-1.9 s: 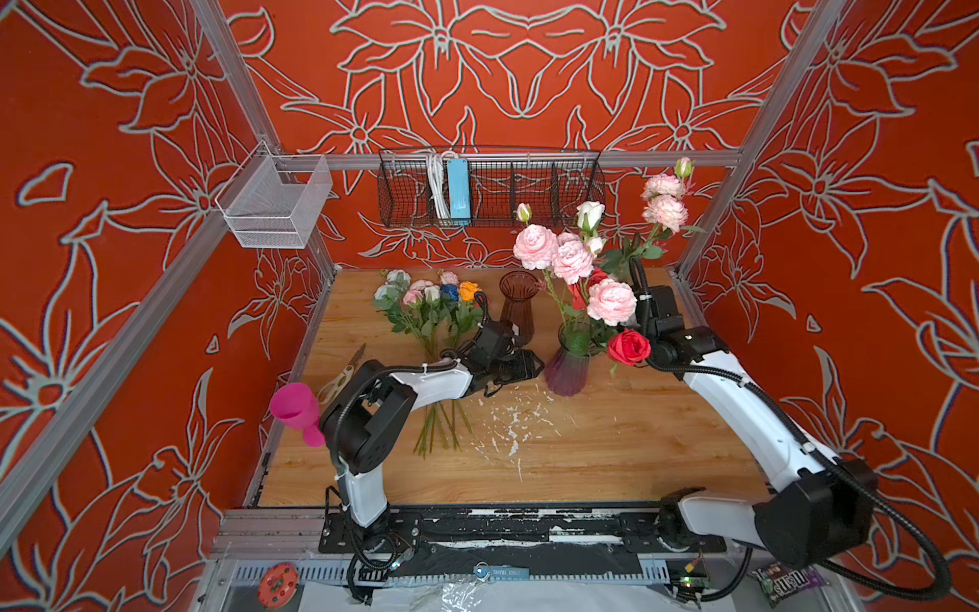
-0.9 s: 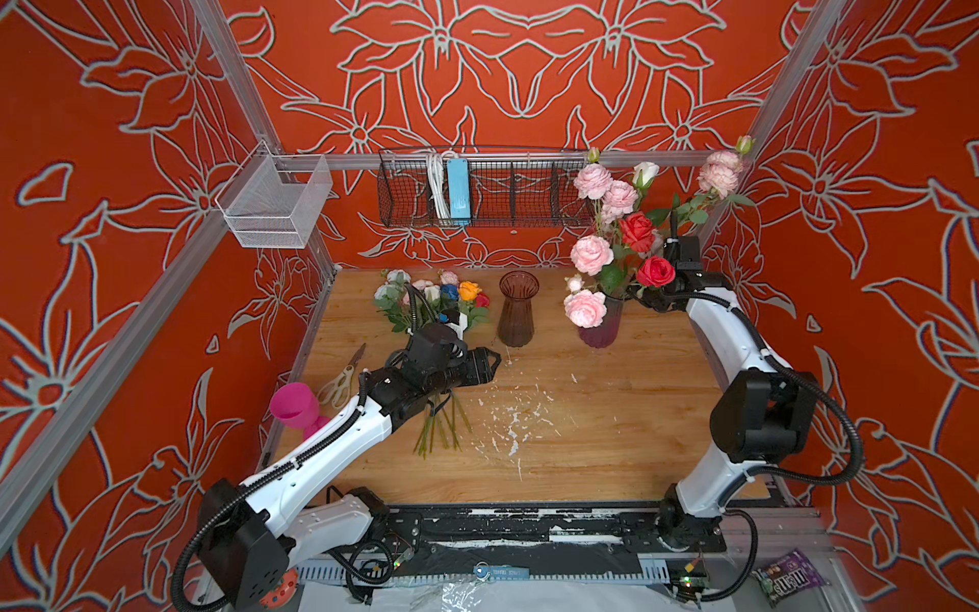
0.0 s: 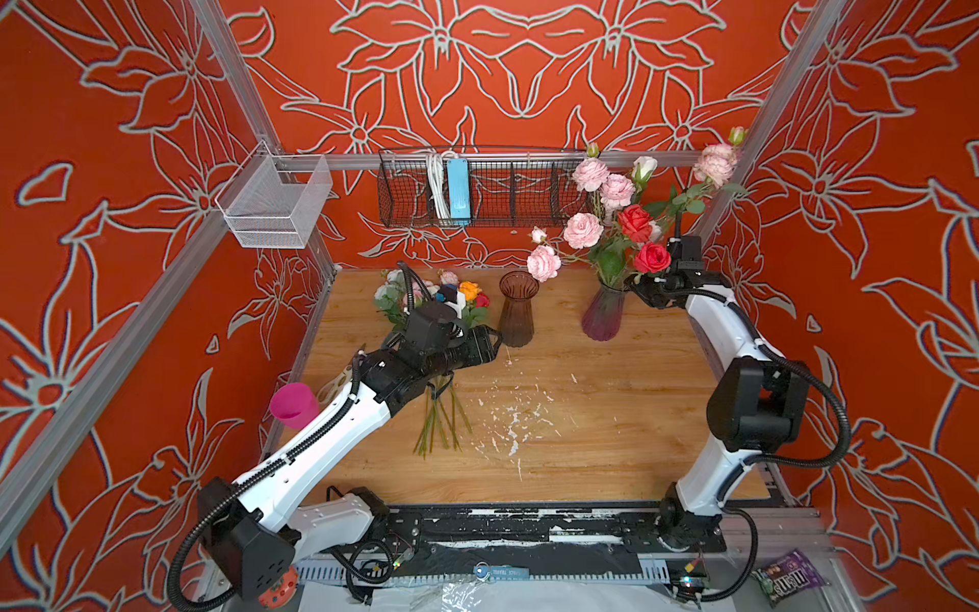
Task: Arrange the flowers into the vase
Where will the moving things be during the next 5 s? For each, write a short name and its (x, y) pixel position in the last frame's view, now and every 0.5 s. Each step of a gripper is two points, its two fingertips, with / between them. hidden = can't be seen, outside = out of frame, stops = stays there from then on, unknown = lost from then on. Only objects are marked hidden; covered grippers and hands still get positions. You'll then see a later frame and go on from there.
brown ribbed glass vase: (517, 309) (517, 309) (517, 309) (517, 309) (517, 309) (516, 317) (513, 338) (516, 358) (523, 379) stops
left gripper: (500, 334)/(494, 355) (504, 309)/(499, 330) (498, 281)/(495, 299) (507, 274)/(504, 288) (510, 277)/(505, 291) (512, 286)/(506, 300) (512, 306)/(506, 320) (515, 325)/(508, 338) (519, 344)/(511, 355) (497, 328)/(493, 345) (460, 344)/(450, 360)
right gripper: (626, 278)/(630, 289) (644, 286)/(653, 300) (647, 311)/(656, 328) (635, 354)/(644, 374) (634, 355)/(643, 375) (633, 356)/(642, 377) (631, 356)/(641, 378) (621, 359)/(632, 380) (606, 363)/(618, 384) stops

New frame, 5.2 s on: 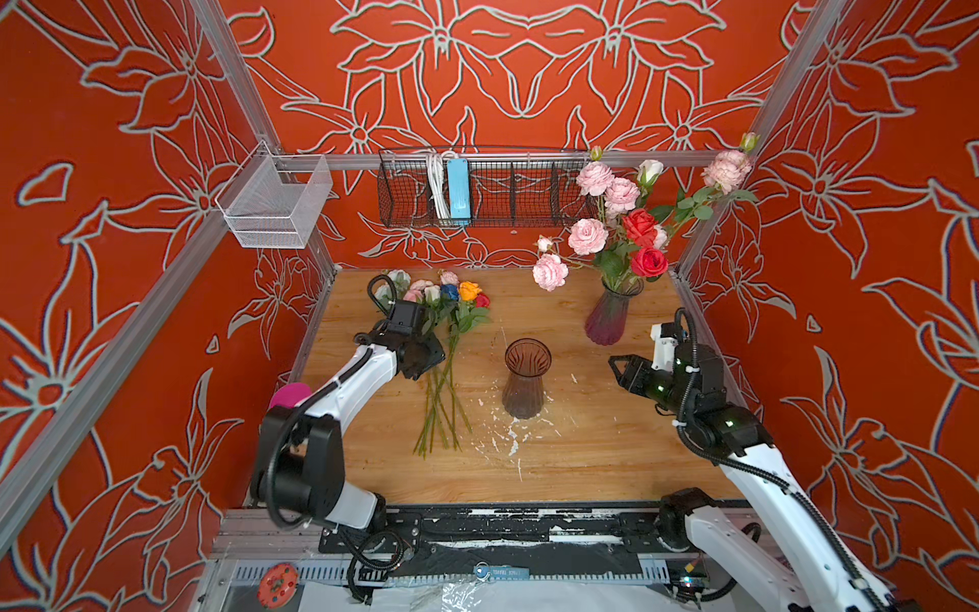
single pink rose: (427, 349) (427, 349) (430, 344) (432, 339) (443, 345) (454, 353) (455, 353) (455, 346) (449, 320) (441, 296) (437, 260)
pale blue flower spray: (418, 338) (418, 338) (422, 341) (427, 344) (439, 346) (451, 349) stops
pale pink flower spray: (436, 344) (436, 344) (439, 345) (442, 346) (454, 351) (467, 356) stops
white rose: (433, 355) (433, 355) (436, 355) (440, 355) (452, 361) (463, 367) stops
dark blue rose: (448, 353) (448, 353) (450, 355) (451, 356) (462, 363) (474, 370) stops
orange rose: (450, 355) (450, 355) (453, 355) (455, 355) (470, 363) (485, 372) (485, 372) (488, 372) stops
red rose: (453, 363) (453, 363) (456, 363) (458, 364) (471, 371) (483, 379) stops
left gripper: (444, 353)/(430, 369) (451, 356)/(436, 372) (448, 352)/(435, 367) (444, 348)/(435, 362) (439, 353)/(429, 367) (438, 356)/(426, 370) (465, 336)/(451, 350) (467, 336)/(456, 344) (462, 315)/(455, 323) (454, 304)/(449, 312) (466, 273)/(460, 279)

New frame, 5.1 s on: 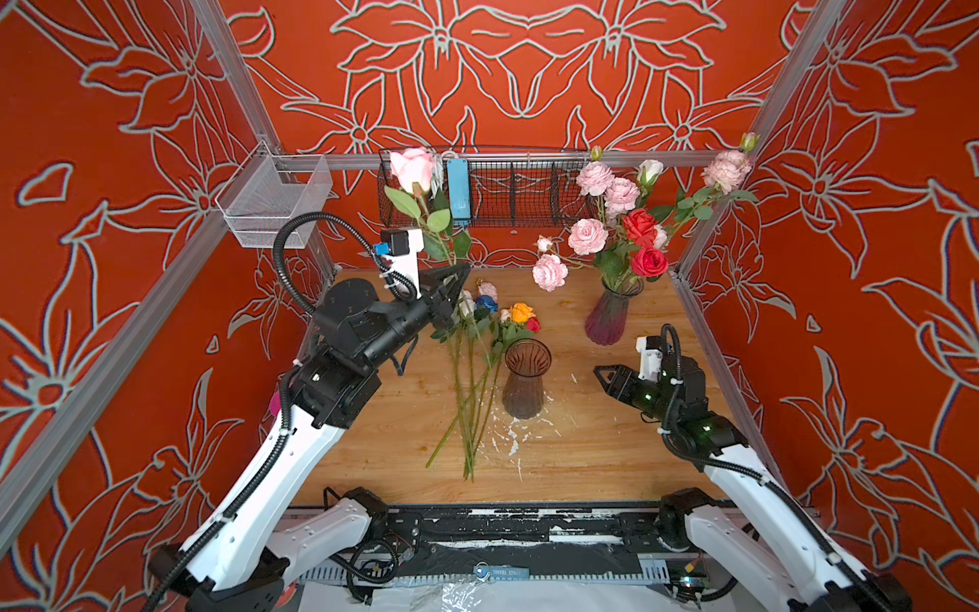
single pink rose: (436, 252) (475, 271) (514, 290) (516, 298) stops
pale blue flower spray: (457, 352) (457, 352) (457, 352) (457, 352) (457, 352) (457, 352) (453, 334) (452, 338) (450, 345) (446, 339) (432, 312)
left gripper: (468, 266)/(462, 272) (498, 284)/(493, 290) (528, 301)/(523, 309) (525, 311)/(516, 333) (495, 332)/(482, 350) (465, 355)/(448, 366) (460, 344)/(450, 353) (461, 343)/(446, 353) (457, 344)/(442, 354) (452, 334)/(443, 343) (444, 322)/(437, 330)

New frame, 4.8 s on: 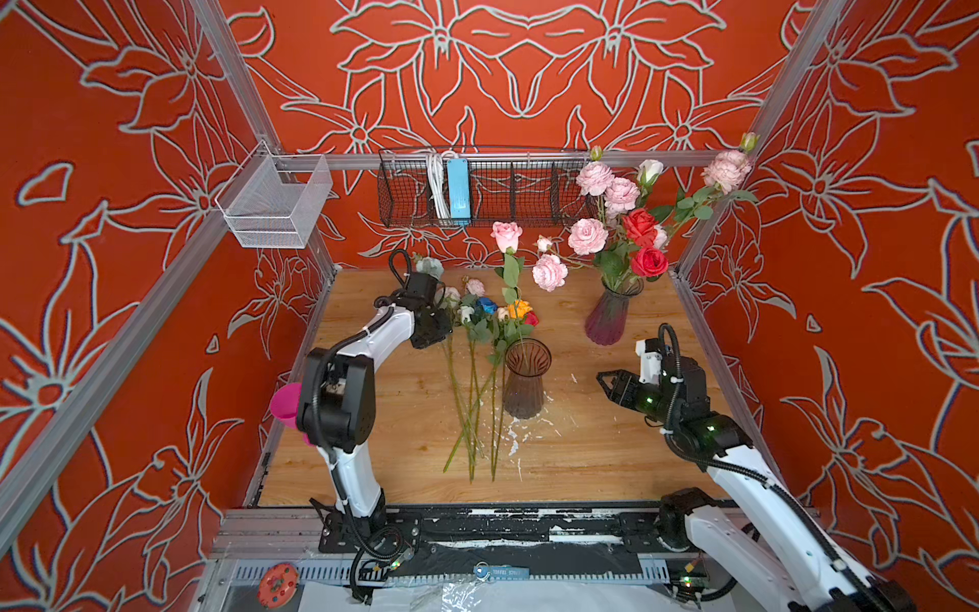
pale blue flower spray: (444, 330) (416, 285) (416, 161) (482, 174) (521, 216) (561, 258) (569, 266) stops
pale pink flower spray: (462, 355) (462, 355) (462, 355) (462, 355) (462, 355) (462, 355) (462, 355) (462, 355) (460, 355) (458, 340) (477, 272)
left gripper: (451, 324)/(444, 334) (432, 318)/(427, 326) (454, 236)/(451, 245) (500, 244)/(496, 253) (523, 272)/(519, 282) (546, 300)/(541, 311) (537, 300)/(528, 323) (461, 327)/(457, 349) (459, 362)/(444, 374) (461, 356)/(452, 365) (472, 330)/(465, 339)
right gripper: (597, 373)/(609, 396) (586, 371)/(606, 399) (593, 367)/(612, 399) (597, 369)/(615, 401) (597, 371)/(615, 402) (598, 373)/(615, 404) (597, 373)/(614, 404) (598, 371)/(614, 401) (598, 371)/(611, 398) (598, 369)/(612, 396) (599, 349)/(615, 377)

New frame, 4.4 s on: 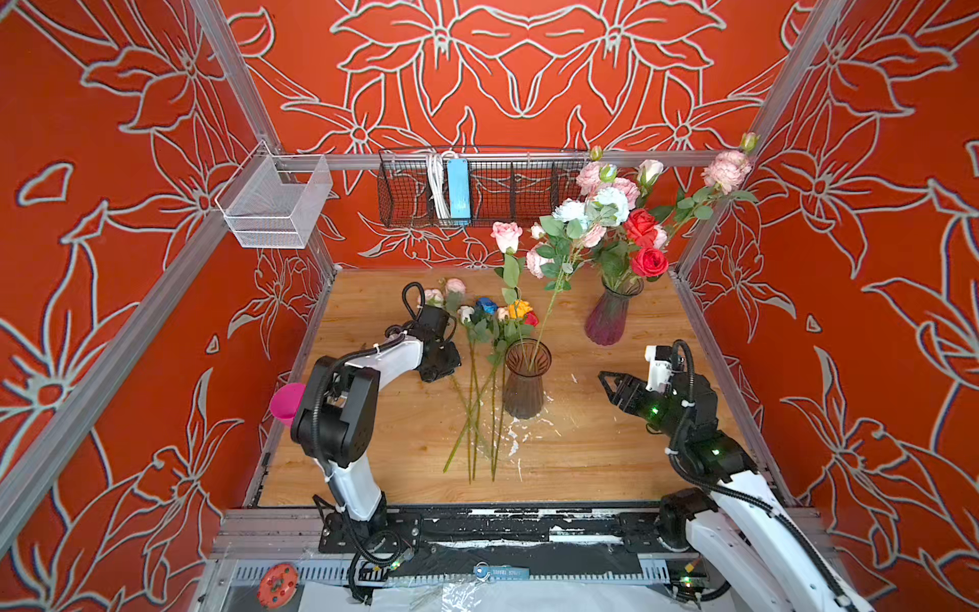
pale pink flower spray: (454, 353) (473, 285) (492, 217) (557, 143) (567, 194) (569, 254) (577, 271) stops
left gripper: (459, 361)/(450, 370) (470, 335)/(463, 344) (481, 309)/(476, 318) (522, 264)/(516, 274) (529, 287)/(523, 300) (531, 317)/(525, 332) (507, 319)/(498, 346) (490, 330)/(480, 356) (496, 349)/(483, 367) (502, 368)/(486, 377) (484, 367)/(469, 374)
right gripper: (598, 373)/(612, 399) (599, 353)/(614, 380) (599, 332)/(617, 362) (604, 316)/(623, 350) (604, 317)/(623, 351) (604, 320)/(623, 352) (603, 335)/(623, 367) (601, 352)/(622, 383) (600, 365)/(616, 392) (598, 378)/(610, 401) (598, 375)/(609, 396)

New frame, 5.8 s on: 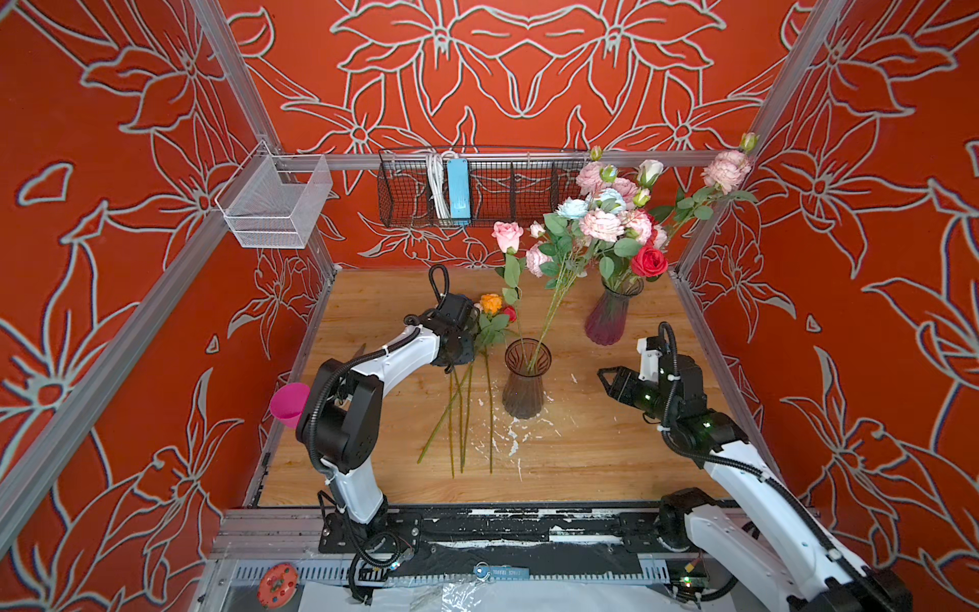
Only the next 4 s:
white rose: (451, 370) (451, 370) (449, 358) (438, 312) (437, 260) (472, 273) (507, 286) (521, 303) (526, 300)
left gripper: (473, 355)/(456, 366) (470, 366)/(451, 375) (464, 359)/(454, 367) (455, 335)/(449, 343) (463, 303)/(458, 310) (492, 308)/(487, 317) (521, 314)/(515, 323) (528, 323)/(516, 348) (496, 342)/(488, 365)

